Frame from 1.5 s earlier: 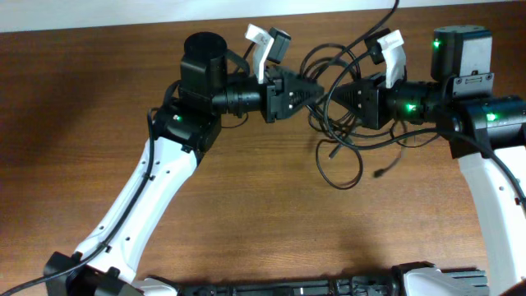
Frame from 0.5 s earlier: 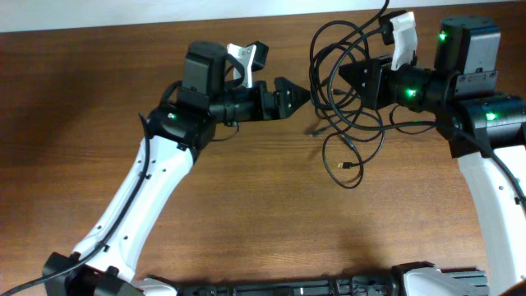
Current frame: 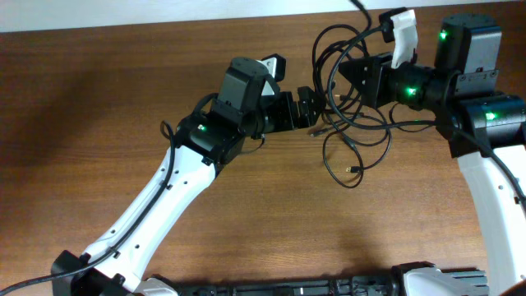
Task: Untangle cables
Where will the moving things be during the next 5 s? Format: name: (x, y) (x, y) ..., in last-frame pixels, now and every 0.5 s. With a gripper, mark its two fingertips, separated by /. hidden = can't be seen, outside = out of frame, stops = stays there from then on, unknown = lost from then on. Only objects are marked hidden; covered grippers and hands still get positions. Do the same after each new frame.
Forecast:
thin black cable: (348, 97) (349, 98) (349, 98) (338, 95) (308, 84) (318, 76) (345, 94) (342, 119) (334, 109) (321, 104) (305, 107)
long black cable: (345, 87) (344, 88) (344, 90) (336, 90) (316, 90) (325, 81) (343, 87) (331, 103) (325, 93) (310, 86) (288, 86)
coiled black cable: (347, 119) (347, 120) (347, 121) (335, 113) (304, 91) (315, 81) (352, 111) (359, 143) (353, 131) (342, 123) (326, 123)
robot's left gripper: (287, 110)/(324, 103) (299, 119)/(335, 119) (315, 105)/(343, 109) (316, 94)/(317, 95) (290, 81)/(291, 81) (302, 67)/(303, 67) (305, 72)/(337, 72) (261, 89)/(300, 86) (281, 124)/(298, 83) (270, 92)/(271, 44) (286, 92)/(288, 55)
robot's right gripper: (342, 67)/(342, 67) (339, 65)/(339, 65) (339, 65)/(339, 65) (340, 76)/(349, 74) (335, 79)/(359, 76) (327, 85)/(345, 83) (337, 83)/(337, 83) (341, 78)/(341, 78) (329, 51)/(329, 51) (322, 55)/(322, 55) (311, 60)/(311, 60)

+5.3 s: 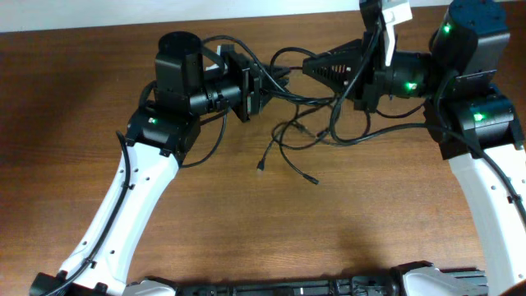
thin black cable: (300, 107) (285, 101) (267, 91) (281, 81) (276, 93) (236, 102) (219, 97) (190, 96) (177, 123) stops
long black cable: (284, 86) (278, 83) (265, 77) (283, 65) (280, 72) (240, 78) (222, 76) (192, 76) (177, 107) (171, 111) (168, 111)
coiled black cable: (321, 122) (298, 108) (271, 100) (283, 92) (285, 109) (253, 133) (236, 136) (222, 119) stops
robot's left gripper: (288, 78)/(288, 72) (257, 57)/(257, 57) (253, 45)/(253, 45) (275, 23)/(275, 23) (274, 23)/(274, 23) (219, 5)/(219, 5) outside outside (93, 100)/(115, 67) (93, 137)/(127, 105) (98, 152)/(134, 121)
robot's right gripper: (305, 68)/(305, 68) (319, 86)/(319, 86) (320, 99)/(346, 97) (312, 111)/(342, 111) (333, 112)/(367, 113) (341, 113)/(377, 114) (336, 117)/(374, 119) (335, 117)/(373, 118) (329, 110)/(369, 111) (285, 104)/(318, 95) (215, 119)/(240, 100)

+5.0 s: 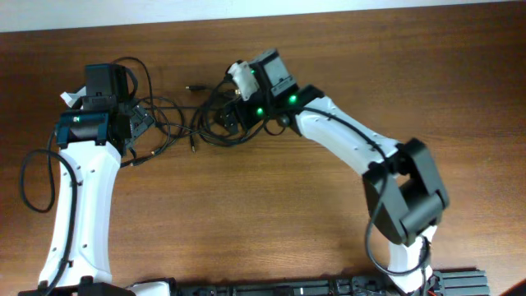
thin black cable: (174, 123) (184, 126) (253, 118) (280, 105) (283, 96) (289, 96) (296, 99) (281, 59) (329, 37) (374, 70) (462, 121)
long black cable: (168, 111) (170, 111) (228, 96) (261, 97) (267, 99) (271, 102) (275, 107) (259, 96) (230, 90) (228, 92) (228, 94)
coiled black cable: (222, 118) (225, 126) (269, 140) (284, 139) (279, 132) (283, 132) (289, 136) (279, 139) (218, 150) stops
robot's left gripper: (98, 152)/(134, 121) (99, 154)/(134, 124) (99, 154)/(134, 124) (117, 151)/(153, 123) (168, 131)/(200, 110) (229, 115)/(261, 101) (277, 129)/(310, 123) (227, 150)/(264, 146) (165, 146)/(201, 134) (169, 146)/(204, 135) (154, 111)/(196, 107)
robot's right gripper: (215, 119)/(240, 100) (218, 136)/(218, 136) (265, 92)/(265, 92) (284, 63)/(285, 63) (280, 32)/(280, 32) (272, 34)/(272, 34) (272, 31)/(272, 31) (292, 7)/(292, 7) outside outside outside

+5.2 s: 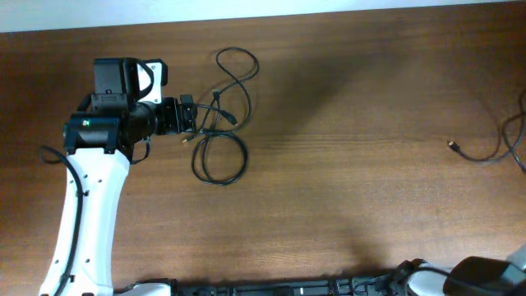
thin black cable: (497, 141) (488, 157) (474, 158) stops
long black cable: (228, 95) (228, 95) (228, 96) (226, 100) (224, 116) (217, 123) (213, 129) (209, 136) (206, 143) (209, 141) (213, 136)
robot's left gripper: (154, 113)/(196, 110) (155, 121)/(197, 117) (155, 119)/(196, 111) (153, 137)/(196, 139) (163, 169)/(200, 188) (145, 175)/(186, 194) (100, 175)/(139, 203) (142, 134)/(176, 163) (153, 130)/(196, 135) (154, 125)/(197, 130) (155, 129)/(198, 128)
robot's right gripper: outside outside (455, 63)/(486, 85) (317, 76)/(347, 76) (285, 69)/(315, 63) (274, 75)/(304, 68) (253, 83)/(280, 78) (251, 76)/(278, 70) (222, 92)/(247, 86) (236, 90)/(236, 90) (255, 68)/(255, 68)

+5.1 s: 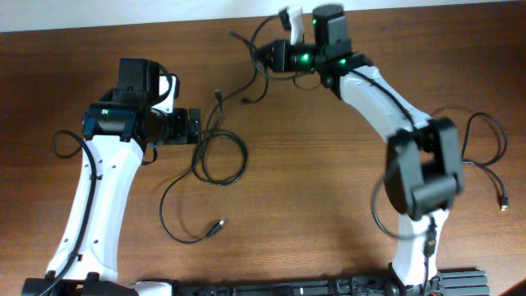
long black cable: (214, 136) (230, 111) (353, 90) (414, 104) (448, 123) (452, 123) (456, 122) stops
coiled black cable: (220, 148) (221, 150) (238, 151) stops
robot's left gripper: (155, 129)/(198, 128) (155, 129)/(198, 128) (155, 129)/(198, 127) (155, 129)/(198, 127) (155, 128)/(198, 127) (155, 128)/(198, 127) (155, 127)/(198, 126) (155, 126)/(197, 124) (116, 132)/(158, 122) stops
robot's right gripper: (254, 52)/(254, 52) (314, 22)/(314, 22) outside outside outside outside (467, 62)/(486, 73) (319, 88)/(348, 84) (246, 152)/(272, 146) (247, 173)/(266, 171) (258, 173)/(259, 173)

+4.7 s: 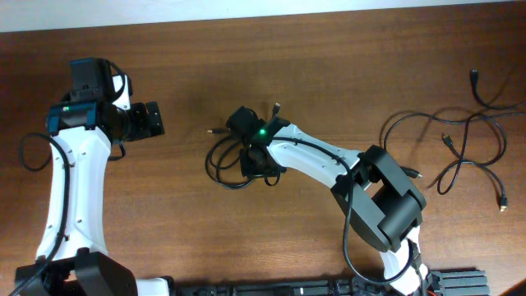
coiled black cable: (238, 151) (237, 158) (289, 82) (408, 21) (423, 65) (430, 92) stops
robot's left gripper: (117, 133)/(159, 123) (117, 136)/(159, 126) (125, 135)/(166, 124) (126, 135)/(166, 124) (126, 135)/(166, 124) (126, 135)/(167, 125) (126, 135)/(167, 125) (126, 135)/(167, 125) (125, 135)/(166, 124) (146, 76)/(194, 86) (131, 142)/(184, 145)
robot's right gripper: (255, 172)/(259, 172) (263, 159)/(263, 159) (301, 46)/(301, 46) outside (456, 34)/(464, 42) (437, 42)/(468, 68) (375, 69)/(410, 86) (357, 75)/(394, 87) stops

